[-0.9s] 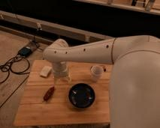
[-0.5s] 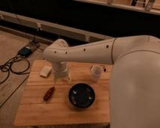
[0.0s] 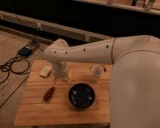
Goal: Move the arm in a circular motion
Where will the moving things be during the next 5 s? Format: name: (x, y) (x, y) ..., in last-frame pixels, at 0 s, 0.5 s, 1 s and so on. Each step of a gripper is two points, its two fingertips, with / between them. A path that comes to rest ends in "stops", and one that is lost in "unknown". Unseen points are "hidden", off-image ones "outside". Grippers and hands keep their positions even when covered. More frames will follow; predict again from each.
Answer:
robot's right gripper: (55, 84)/(71, 82) (55, 84)/(71, 82) (55, 84)/(71, 82) (50, 88)/(66, 84) (43, 103)/(60, 95) (53, 110)/(70, 104) (70, 99)/(87, 98) (75, 84)/(91, 84) (63, 73)/(78, 71) (44, 76)/(58, 70) (31, 98)/(47, 89)

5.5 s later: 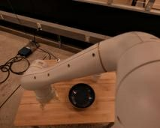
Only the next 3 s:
robot's right gripper: (41, 110)/(58, 100) (67, 102)/(84, 98) (78, 83)/(93, 81) (65, 72)/(79, 68) (41, 82)/(56, 74) (40, 98)/(55, 88) (50, 99)/(66, 91)

